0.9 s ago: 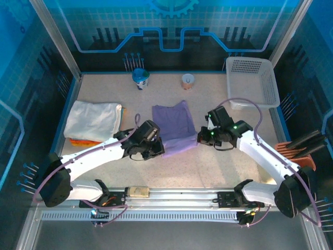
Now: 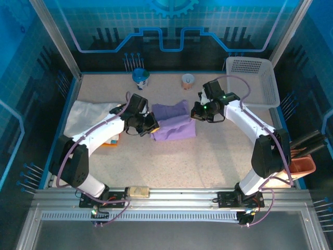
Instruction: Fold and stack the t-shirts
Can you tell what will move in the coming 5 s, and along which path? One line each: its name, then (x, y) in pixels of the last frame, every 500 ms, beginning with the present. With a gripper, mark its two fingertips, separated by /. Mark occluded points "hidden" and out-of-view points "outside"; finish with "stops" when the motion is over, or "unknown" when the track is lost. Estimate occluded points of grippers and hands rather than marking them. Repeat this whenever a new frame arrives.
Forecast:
purple t-shirt: (174, 123) (173, 120) (173, 119) (173, 119) (172, 119) (171, 118) (170, 117) stops
robot's left gripper: (158, 129)/(158, 128) (158, 118)/(158, 118) (151, 110)/(157, 106) (162, 114)/(168, 110) (164, 130)/(170, 126) (156, 120)/(162, 116) (161, 109)/(166, 104) (152, 107)/(157, 103) (145, 113)/(155, 110) (148, 118)/(159, 116) (153, 119)/(160, 117)
robot's right gripper: (192, 117)/(192, 117) (190, 109)/(190, 109) (181, 99)/(191, 104) (181, 107)/(192, 113) (175, 121)/(183, 128) (175, 113)/(183, 120) (170, 99)/(177, 106) (171, 98)/(177, 105) (174, 94)/(182, 101) (180, 110)/(188, 117) (185, 110)/(192, 117)

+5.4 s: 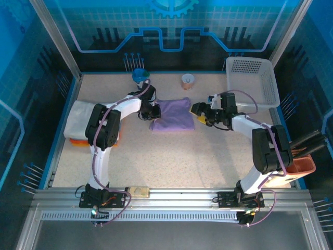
purple t-shirt: (172, 115) (168, 118) (131, 117) (117, 114) (108, 115) (103, 118) (99, 120) (96, 120) stops
robot's left gripper: (158, 118)/(159, 118) (152, 117)/(153, 117) (129, 107)/(130, 107) (111, 103)/(112, 104) (99, 104)/(100, 104) (92, 107)/(93, 108) (67, 109)/(84, 112) (80, 101)/(101, 102) (104, 120)/(122, 121) (107, 116)/(125, 117) (106, 116)/(124, 115)
robot's right gripper: (190, 111)/(197, 118) (194, 113)/(200, 120) (194, 114)/(200, 122) (193, 113)/(199, 121) (190, 112)/(196, 120) (187, 115)/(193, 122) (187, 114)/(193, 122) (193, 110)/(204, 116) (219, 118)/(238, 120) (217, 119)/(235, 117) (219, 118)/(237, 117)

